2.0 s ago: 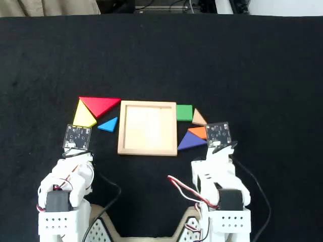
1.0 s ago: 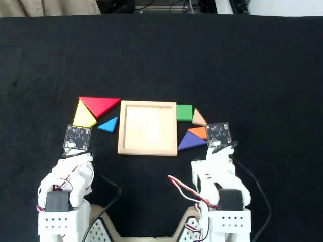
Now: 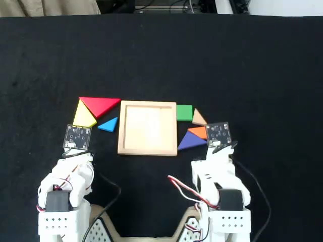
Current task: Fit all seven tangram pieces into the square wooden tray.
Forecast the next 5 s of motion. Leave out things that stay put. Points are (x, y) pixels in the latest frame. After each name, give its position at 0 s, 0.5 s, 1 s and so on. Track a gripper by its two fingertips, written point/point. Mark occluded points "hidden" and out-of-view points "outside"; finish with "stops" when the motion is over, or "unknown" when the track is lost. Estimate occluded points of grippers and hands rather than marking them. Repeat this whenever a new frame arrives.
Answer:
left gripper: (77, 159)/(80, 160) (84, 160)/(87, 161) (79, 150)/(83, 150) (80, 120)/(83, 120) (76, 102)/(79, 103) (83, 107)/(87, 108) (81, 115)/(85, 116) (74, 115)/(79, 115) (81, 114)/(92, 121) (85, 102)/(99, 122) (90, 97)/(99, 120)
right gripper: (209, 160)/(212, 160) (209, 160)/(212, 160) (209, 141)/(213, 141) (209, 106)/(212, 105) (197, 93)/(201, 93) (184, 96)/(188, 95) (190, 105)/(193, 104) (199, 116)/(202, 115) stops

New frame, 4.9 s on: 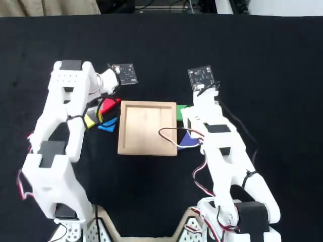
left gripper: (90, 98)/(99, 121) (91, 96)/(99, 115) (89, 97)/(94, 114) (90, 96)/(94, 111) (85, 96)/(90, 108) (77, 95)/(82, 106) (70, 95)/(74, 104) (77, 94)/(84, 107) (85, 94)/(95, 109) (89, 96)/(101, 115) (90, 98)/(104, 119)

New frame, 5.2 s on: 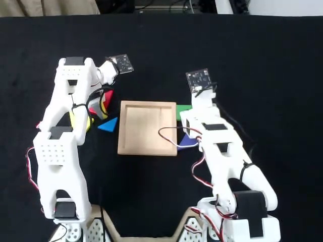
red large triangle: (97, 104) (97, 104) (97, 101) (96, 96) (114, 105) (145, 124) (150, 128) (146, 127) (142, 126) (137, 125) hidden
left gripper: (90, 98)/(104, 118) (92, 99)/(104, 119) (91, 96)/(102, 115) (92, 88)/(111, 99) (105, 94)/(128, 99) (126, 113)/(144, 114) (140, 123)/(157, 127) (140, 125)/(157, 130) (137, 126)/(154, 130) (133, 126)/(150, 131) (140, 121)/(156, 126)
right gripper: (197, 119)/(201, 119) (197, 119)/(201, 119) (197, 119)/(201, 119) (201, 118)/(205, 117) (206, 116)/(209, 116) (209, 116)/(213, 116) (237, 113)/(240, 114) (243, 113)/(247, 114) stops

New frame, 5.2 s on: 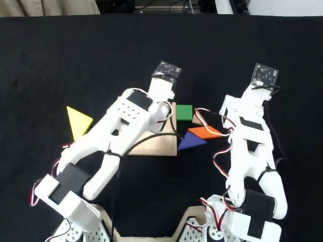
left gripper: (142, 119)/(158, 125) (140, 123)/(156, 129) (138, 126)/(154, 133) (134, 127)/(151, 134) (125, 119)/(142, 123) (114, 114)/(132, 115) (96, 118)/(119, 118) (78, 122)/(107, 121) (67, 126)/(100, 122) (67, 127)/(97, 122) (67, 127)/(96, 119)
right gripper: (241, 112)/(244, 113) (240, 112)/(244, 113) (240, 112)/(244, 113) (240, 111)/(243, 112) (240, 111)/(243, 112) (239, 111)/(242, 112) (234, 111)/(237, 111) (229, 110)/(232, 110) (226, 109)/(229, 110) stops

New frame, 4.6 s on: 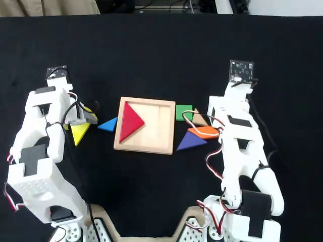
yellow large triangle: (79, 124) (79, 124) (77, 124) (81, 129) (81, 129) (81, 129) (80, 129) stops
blue small triangle: (109, 126) (109, 126) (109, 126) (109, 126) (109, 126) (109, 126) (108, 122) (106, 117) stops
left gripper: (67, 127)/(96, 122) (67, 127)/(95, 118) (67, 127)/(92, 119) (67, 122)/(89, 117) (68, 125)/(95, 120) (69, 128)/(100, 123) (69, 130)/(100, 126) (67, 130)/(97, 127) (66, 131)/(95, 127) stops

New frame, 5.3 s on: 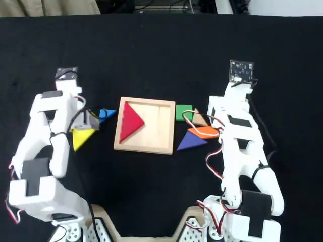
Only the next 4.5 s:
yellow large triangle: (82, 130) (92, 120) (159, 126) (159, 126) (159, 126) (159, 126) (159, 126) (159, 126) (159, 126) hidden
left gripper: (71, 129)/(98, 127) (83, 117)/(111, 112) (116, 130)/(136, 123) (98, 129)/(117, 120) (79, 129)/(97, 118) (75, 129)/(92, 119) stops
right gripper: (226, 109)/(229, 110) (226, 109)/(229, 110) (226, 109)/(229, 110) (212, 111)/(215, 111) (198, 114)/(201, 112) (185, 123)/(188, 121) (173, 133)/(177, 130) (167, 136)/(171, 134) (166, 136)/(169, 134) (157, 137)/(160, 135)

